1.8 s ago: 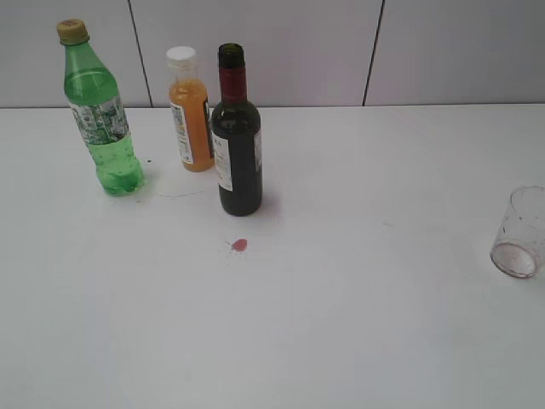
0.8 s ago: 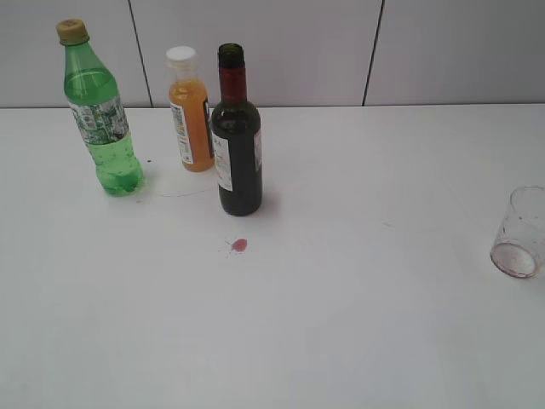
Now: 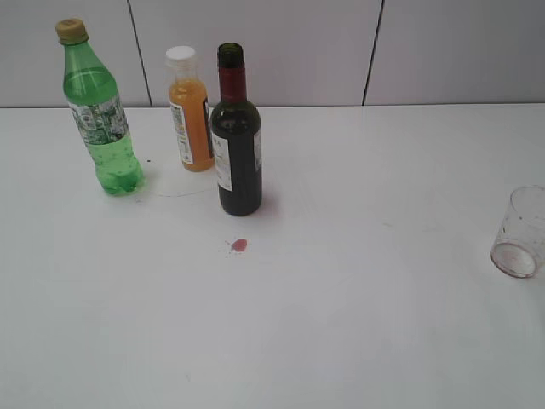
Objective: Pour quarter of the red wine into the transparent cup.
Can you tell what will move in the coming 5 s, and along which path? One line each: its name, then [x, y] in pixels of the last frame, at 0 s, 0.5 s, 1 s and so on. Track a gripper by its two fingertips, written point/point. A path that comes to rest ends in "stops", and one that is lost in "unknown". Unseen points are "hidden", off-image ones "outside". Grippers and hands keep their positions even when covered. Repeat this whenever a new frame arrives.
transparent plastic cup: [522, 232] [522, 232] [522, 232] [522, 232] [522, 232] [521, 231] [518, 226] [517, 222] [517, 219] [505, 219] [411, 204]
robot's right gripper: outside [543, 222]/outside [522, 244]/outside [515, 261]/outside [499, 286]/outside [485, 274]/[540, 275] [481, 262]/[534, 263] [479, 244]/[533, 246] [479, 234]/[529, 237] [473, 237]/[517, 236] [374, 232]/[401, 205]

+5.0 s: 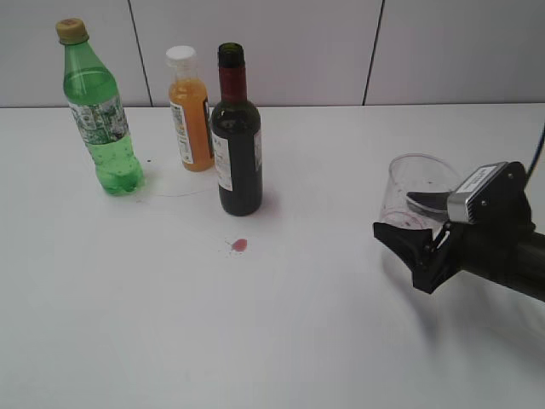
transparent plastic cup: [417, 203] [335, 215] [284, 226] [275, 235] stops
robot's right gripper: [383, 230]/[412, 205] [289, 239]/[297, 196] [255, 269]/[257, 228] [250, 262]/[248, 222] [261, 281]/[255, 238] [267, 275]/[264, 228] [307, 268]/[306, 222] [358, 173]/[380, 140] [499, 125]/outside [519, 146]/outside outside

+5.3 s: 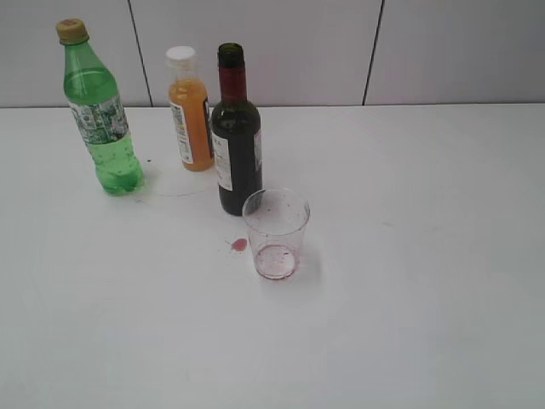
robot's left gripper: outside outside outside outside outside outside outside outside outside [55, 105]/[107, 122] [147, 145]/[184, 170]

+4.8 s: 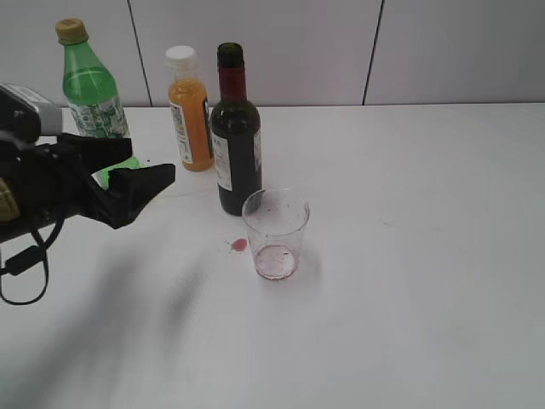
dark red wine bottle: [237, 136] [237, 136] [237, 136] [237, 136] [238, 134] [219, 131] [181, 123] [154, 124] [151, 143] [151, 153] [153, 156]
robot's left gripper: [123, 140]/[163, 164] [172, 144]/[206, 171] [214, 142]/[245, 170] [241, 137]/[272, 162] [248, 146]/[273, 164] [238, 146]/[265, 163] [178, 124]/[213, 141] [149, 137]/[190, 162] [115, 147]/[156, 176] [111, 147]/[148, 183] [119, 135]/[148, 175]

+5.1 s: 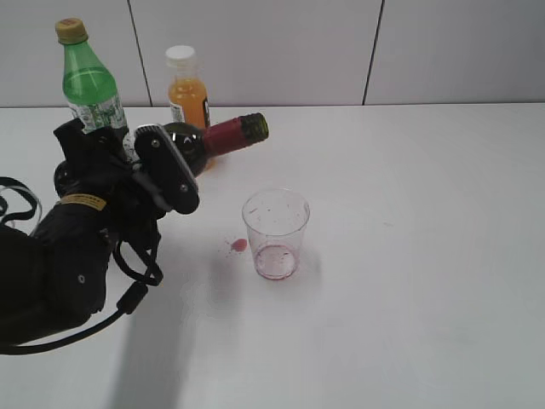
dark red wine bottle: [153, 157] [154, 170] [153, 179] [155, 179] [158, 177] [167, 169] [176, 136] [194, 117] [224, 115] [253, 114] [250, 122]
robot's left gripper: [120, 136]/[146, 177] [123, 141]/[141, 183] [124, 146]/[137, 189] [129, 145]/[138, 188] [129, 144]/[140, 186] [134, 142]/[155, 183] [151, 134]/[194, 161] [174, 124]/[213, 141] [231, 101]/[264, 119] [256, 126]/[285, 144] [255, 135]/[285, 150]

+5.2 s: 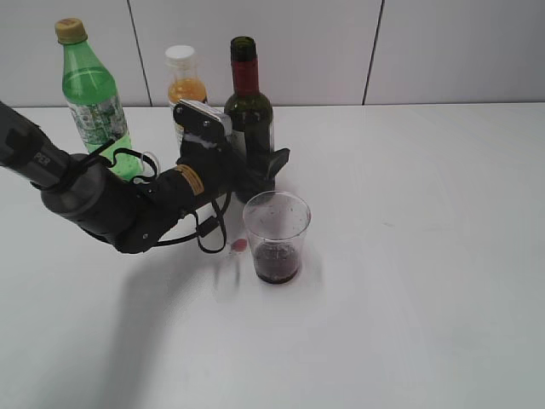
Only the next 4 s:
robot's left gripper: [254, 137]/[284, 152] [249, 135]/[278, 150] [247, 110]/[283, 128] [236, 56]/[278, 74] outside [26, 2]/[85, 28] outside outside outside

